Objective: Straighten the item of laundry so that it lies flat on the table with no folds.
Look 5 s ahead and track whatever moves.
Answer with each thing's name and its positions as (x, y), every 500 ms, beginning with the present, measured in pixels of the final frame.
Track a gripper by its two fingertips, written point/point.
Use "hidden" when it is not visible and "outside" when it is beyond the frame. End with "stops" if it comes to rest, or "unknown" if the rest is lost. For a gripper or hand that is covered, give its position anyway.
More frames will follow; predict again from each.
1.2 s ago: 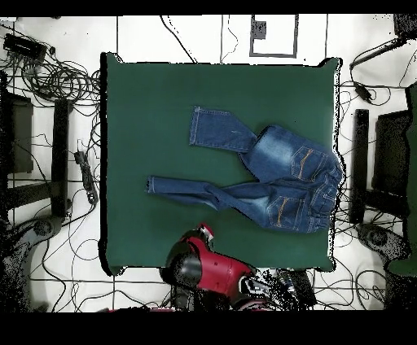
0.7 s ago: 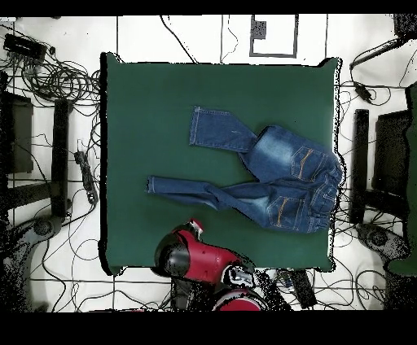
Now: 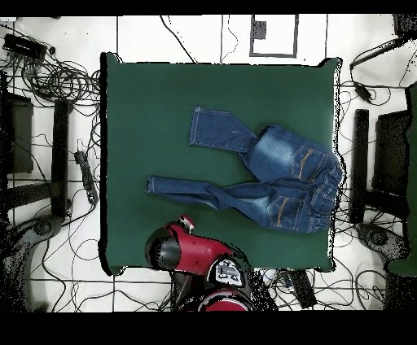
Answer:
gripper: (183, 227)/(183, 227) (179, 214)/(179, 214) (173, 195)/(173, 195) (172, 175)/(172, 175) (171, 160)/(171, 160) (174, 139)/(174, 139) (187, 119)/(187, 119) (196, 117)/(196, 117) (202, 122)/(202, 122) (210, 121)/(210, 121) (205, 124)/(205, 124)

